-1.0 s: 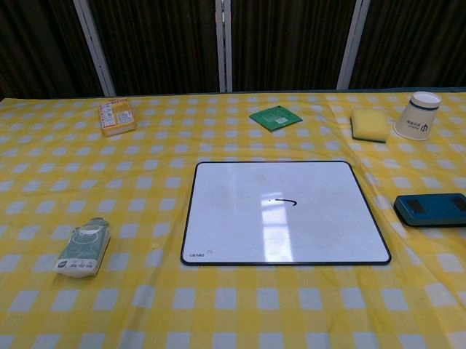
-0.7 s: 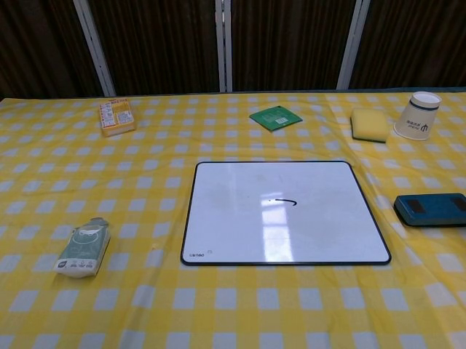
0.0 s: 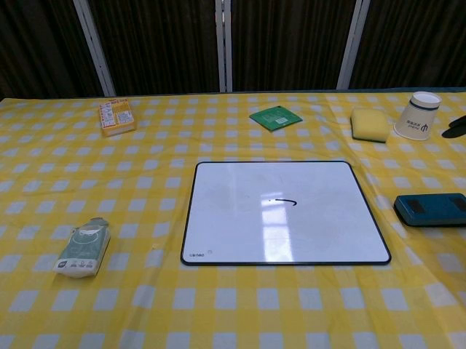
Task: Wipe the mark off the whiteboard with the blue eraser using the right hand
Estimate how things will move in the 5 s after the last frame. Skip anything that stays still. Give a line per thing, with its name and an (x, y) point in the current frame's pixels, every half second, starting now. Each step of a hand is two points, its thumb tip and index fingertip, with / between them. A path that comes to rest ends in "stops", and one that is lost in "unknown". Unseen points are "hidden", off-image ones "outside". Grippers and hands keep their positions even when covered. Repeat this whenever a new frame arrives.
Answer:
blue eraser: (432, 210) (432, 210) (432, 210) (432, 210) (433, 211) (426, 206) (405, 184) (347, 170) (273, 181) (252, 195) (274, 195)
right robot hand: (465, 193)/(442, 135) (439, 215)/(402, 167) (442, 226)/(406, 179) (441, 226)/(413, 185) (439, 225)/(417, 193) (429, 221)/(412, 192) (407, 198)/(392, 167) (349, 185)/(336, 151) (274, 197)/(263, 164) (250, 209)/(241, 179) (271, 208)/(262, 179)

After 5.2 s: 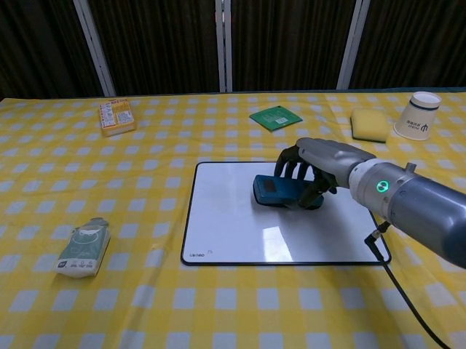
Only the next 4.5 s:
blue eraser: (288, 192) (286, 196) (266, 203) (285, 194) (305, 189) (308, 185) (333, 171) (401, 165) (416, 186) (401, 193)
right robot hand: (285, 205)/(277, 177) (283, 208)/(274, 180) (263, 215)/(254, 187) (281, 207)/(273, 180) (301, 201)/(292, 174) (304, 197)/(295, 170) (330, 183)/(320, 155) (399, 178)/(385, 149) (429, 196)/(407, 152) (436, 197)/(407, 129)

